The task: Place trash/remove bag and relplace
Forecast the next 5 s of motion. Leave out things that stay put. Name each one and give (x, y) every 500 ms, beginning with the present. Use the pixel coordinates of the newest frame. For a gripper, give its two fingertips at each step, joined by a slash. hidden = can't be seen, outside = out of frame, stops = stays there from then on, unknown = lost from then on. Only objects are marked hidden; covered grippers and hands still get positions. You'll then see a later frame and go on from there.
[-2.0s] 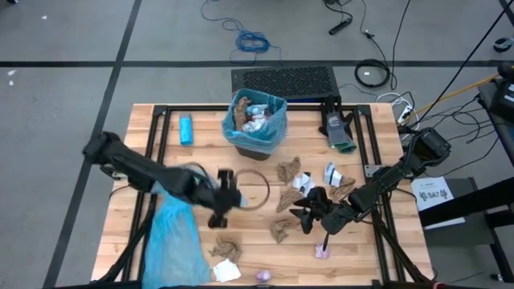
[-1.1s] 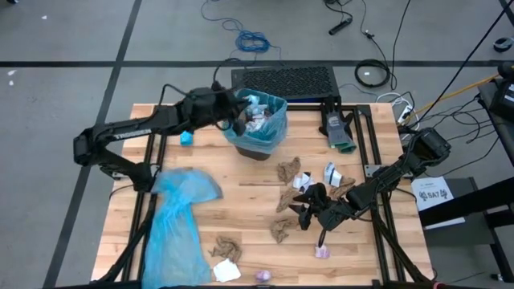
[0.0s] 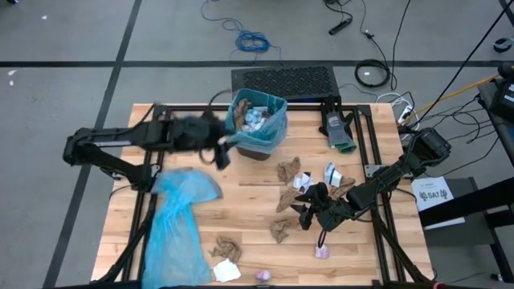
crumpled brown paper: (226, 250) (226, 250) (226, 250) (226, 250) (227, 238) (224, 193) (233, 135) (253, 99) (259, 96) (259, 105) (259, 113)
robot's left gripper: (237, 131)/(240, 140) (215, 190)/(219, 199) (223, 235)/(225, 244) (228, 239)/(230, 247) (230, 232)/(230, 232) (225, 187)/(225, 187) (235, 129)/(235, 129) (249, 91)/(251, 92) (250, 87)/(255, 92) (247, 94)/(252, 101) (240, 135)/(243, 145)

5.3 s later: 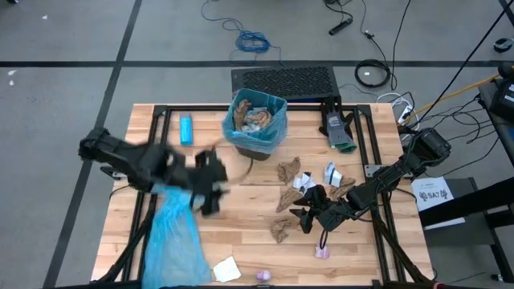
white paper piece: (226, 270) (226, 270) (226, 270) (226, 270) (226, 270) hidden hidden (228, 169) (242, 135) (254, 109) (255, 110)
robot's left gripper: (229, 179)/(231, 190) (217, 239)/(220, 251) (226, 264)/(228, 275) (230, 262)/(232, 273) (229, 257)/(230, 267) (229, 264)/(229, 265) (224, 238)/(224, 238) (227, 162)/(227, 162) (238, 107)/(238, 107) (252, 98)/(255, 100) (241, 100)/(246, 105)
robot's right gripper: (289, 209)/(293, 203) (289, 210)/(293, 204) (289, 210)/(292, 204) (289, 210)/(292, 204) (290, 212)/(293, 206) (290, 217)/(293, 212) (291, 223)/(294, 218) (289, 219)/(292, 213) (287, 211)/(290, 205) stops

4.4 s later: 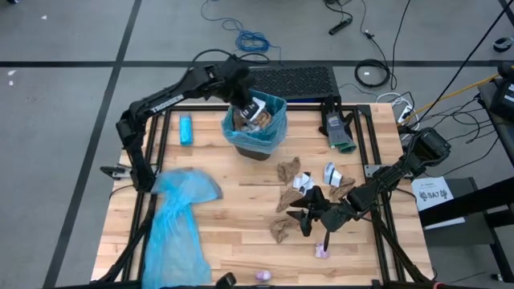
purple paper ball: (263, 275) (263, 275) (263, 275) (263, 275) (263, 275) (263, 275) hidden hidden hidden (250, 133) (251, 120)
robot's left gripper: (250, 101)/(252, 102) (247, 97)/(251, 102) (228, 125)/(232, 133) (224, 184)/(228, 192) (211, 209)/(214, 216) (205, 216)/(208, 223) (210, 218)/(213, 225) (213, 222)/(217, 229) (215, 223)/(218, 230) (221, 217)/(224, 224) (245, 204)/(246, 212)
robot's right gripper: (287, 211)/(290, 205) (289, 211)/(292, 204) (286, 218)/(288, 211) (281, 224)/(282, 215) (270, 253)/(271, 242) (266, 273)/(266, 262) (261, 280)/(261, 270) (261, 270)/(261, 270) (280, 222)/(280, 222) (258, 158)/(258, 158) (253, 106)/(254, 106)

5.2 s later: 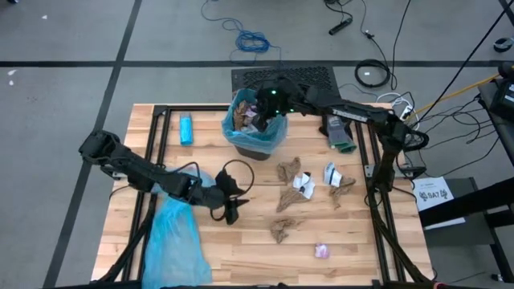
crumpled purple paper: (322, 251) (322, 251) (322, 251) (322, 251) (322, 251) (321, 251) (319, 246) (312, 218) (293, 175) (267, 135) (255, 121)
robot's right gripper: (253, 109)/(253, 109) (259, 111)/(263, 104) (302, 134)/(306, 126) (324, 188)/(329, 182) (328, 236)/(330, 228) (320, 249)/(322, 241) (319, 239)/(319, 239) (313, 216)/(313, 216) (292, 160)/(292, 160) (267, 113)/(267, 113) (257, 110)/(259, 107)

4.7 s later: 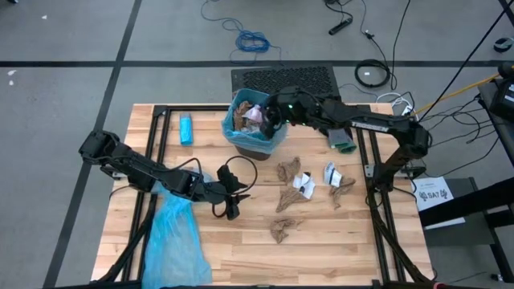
crumpled purple paper: (257, 119) (254, 122) (251, 126) stops
crumpled brown paper: (283, 230) (283, 230) (283, 230) (283, 230) (283, 230) (283, 230) (283, 228) (281, 216) (271, 171) (252, 112) (253, 112)
robot's left gripper: (248, 187)/(250, 195) (250, 186)/(252, 195) (255, 179)/(257, 188) (261, 175)/(261, 185) (267, 195)/(265, 204) (278, 216)/(276, 224) (282, 220)/(280, 228) (282, 217)/(282, 218) (270, 168)/(270, 169) (249, 105)/(250, 106) (254, 109)/(256, 112)
robot's right gripper: (260, 109)/(261, 109) (260, 110)/(264, 104) (298, 144)/(302, 137) (315, 195)/(319, 189) (310, 211)/(314, 206) (307, 215)/(311, 210) (307, 218)/(311, 213) (307, 219)/(311, 214) (307, 218)/(311, 213) (308, 214)/(311, 209) (307, 210)/(311, 205)

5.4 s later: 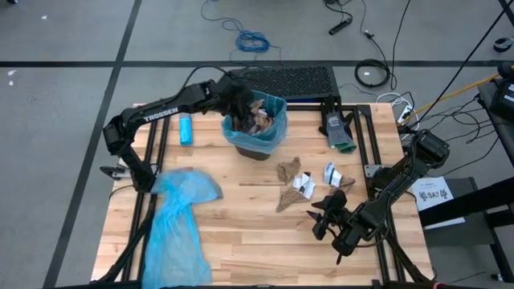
crumpled brown paper: (288, 170) (288, 170) (288, 170) (288, 170) (289, 171) (291, 174) (293, 176) (295, 176) (275, 122) (261, 107) (252, 99)
robot's left gripper: (251, 110)/(255, 116) (252, 106)/(256, 113) (269, 150)/(270, 159) (282, 182)/(282, 189) (290, 165)/(290, 173) (290, 164)/(291, 172) (288, 180)/(288, 181) (293, 178)/(293, 178) (276, 121)/(276, 121) (254, 96)/(255, 97) (244, 94)/(248, 100)

